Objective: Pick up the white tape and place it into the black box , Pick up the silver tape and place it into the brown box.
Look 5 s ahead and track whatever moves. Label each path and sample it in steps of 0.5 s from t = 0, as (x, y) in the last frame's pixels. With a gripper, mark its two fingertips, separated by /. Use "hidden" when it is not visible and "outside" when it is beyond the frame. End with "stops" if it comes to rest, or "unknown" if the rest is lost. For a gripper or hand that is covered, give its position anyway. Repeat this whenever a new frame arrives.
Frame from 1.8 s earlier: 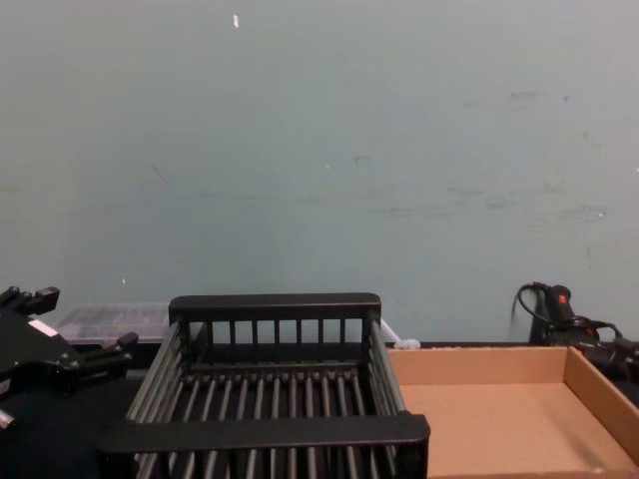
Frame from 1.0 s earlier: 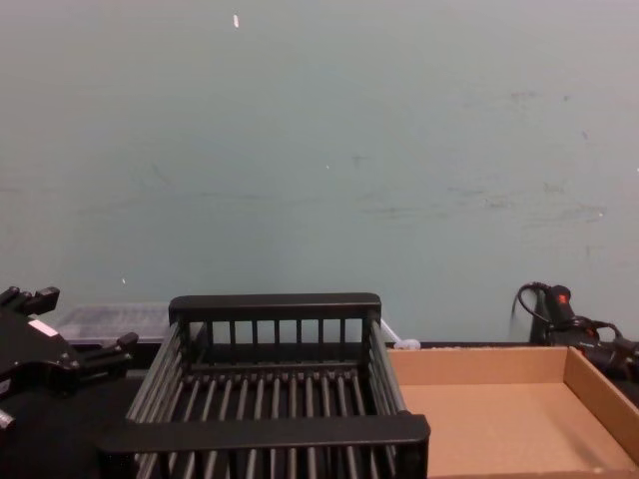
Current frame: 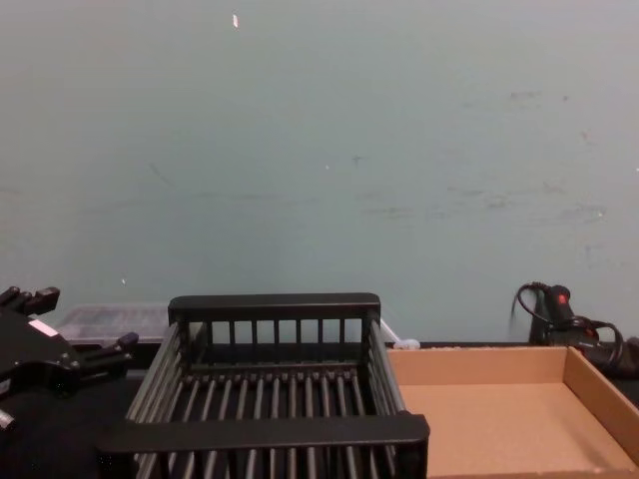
robot's right gripper: (633, 338)/outside outside outside outside outside outside outside outside outside outside outside

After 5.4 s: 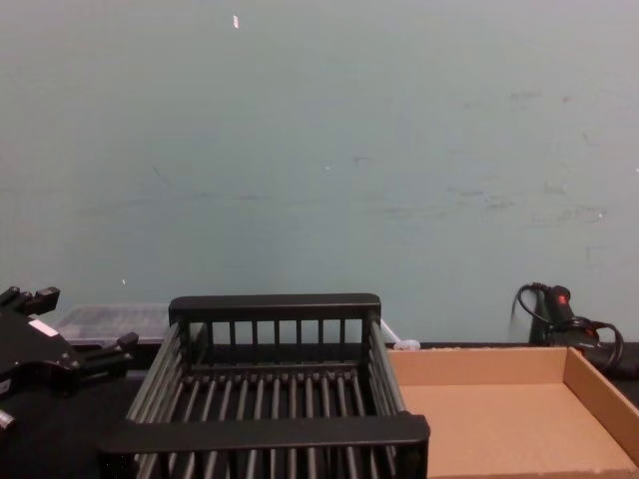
white tape roll: hidden hidden hidden hidden hidden hidden (634, 477) (636, 456) (624, 426) (584, 392) (530, 360)
robot's right gripper: outside outside outside outside outside outside outside outside outside (621, 347)/(628, 345) (556, 317)/(563, 315)

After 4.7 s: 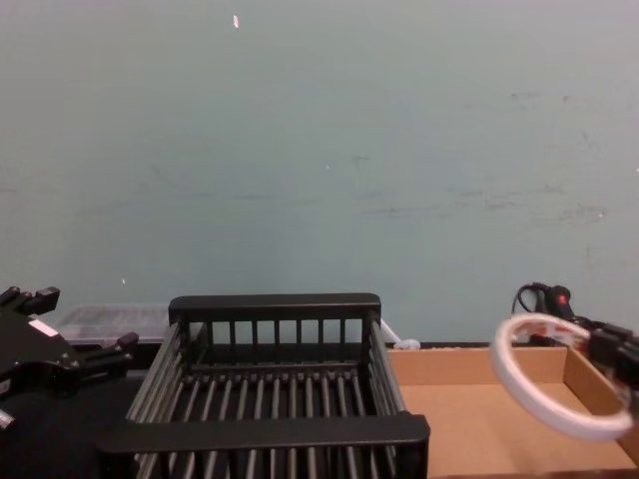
white tape roll: (562, 377) (508, 349) (456, 323) (413, 311) (369, 307) (324, 304) (303, 313) (304, 320) (305, 327) stops
robot's right gripper: (594, 335)/(601, 333) (538, 308)/(545, 305) (487, 289)/(494, 287) (443, 274)/(450, 272) (398, 265)/(404, 263) (355, 267)/(361, 264) (332, 275)/(339, 272) (332, 290)/(339, 286) stops

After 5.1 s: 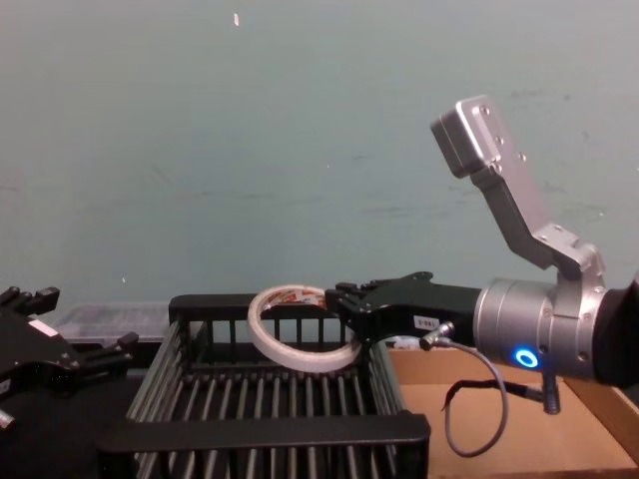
white tape roll: (306, 329) (315, 426) stops
robot's right gripper: (333, 290)/(340, 287) (320, 293)/(345, 282) (306, 300)/(357, 277) (301, 298)/(360, 272) (303, 278)/(364, 254) (312, 275)/(375, 252) (326, 298)/(392, 272) (331, 299)/(397, 274) (330, 300)/(395, 274) (334, 302)/(400, 275) (358, 333)/(424, 298)

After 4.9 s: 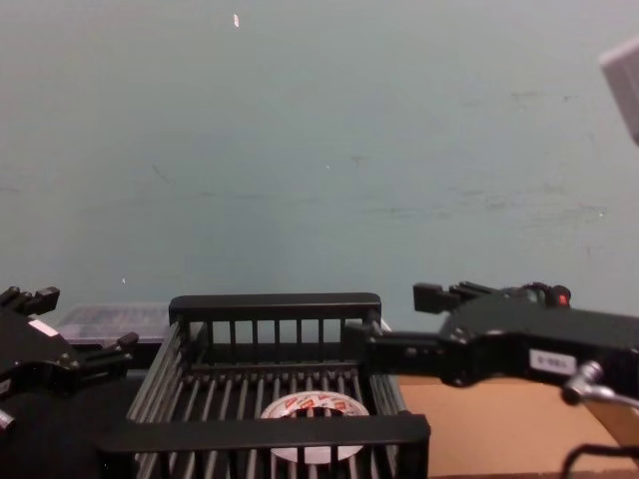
robot's right gripper: (349, 325)/(415, 292) (395, 366)/(461, 325) (425, 449)/(490, 393) outside/(493, 458) outside outside outside outside outside outside outside

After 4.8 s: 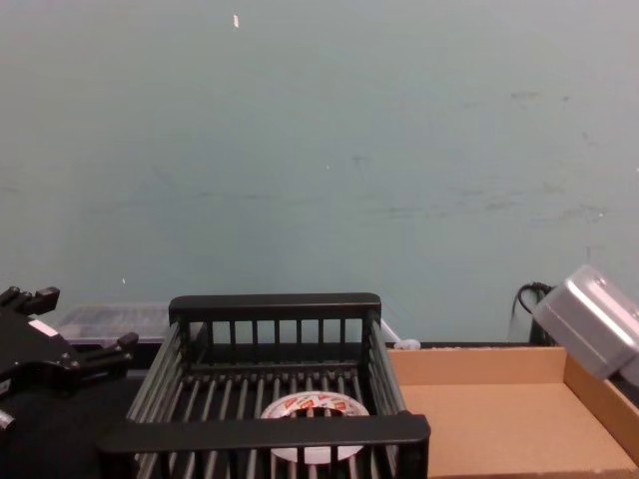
silver tape roll: hidden hidden hidden hidden hidden hidden (421, 455) (430, 436) (472, 394) (521, 356) (556, 348)
robot's right gripper: outside outside outside outside outside outside (429, 432)/(441, 422) (439, 394)/(451, 386) (476, 349)/(489, 343) (539, 317)/(552, 313) (579, 315)/(593, 312)

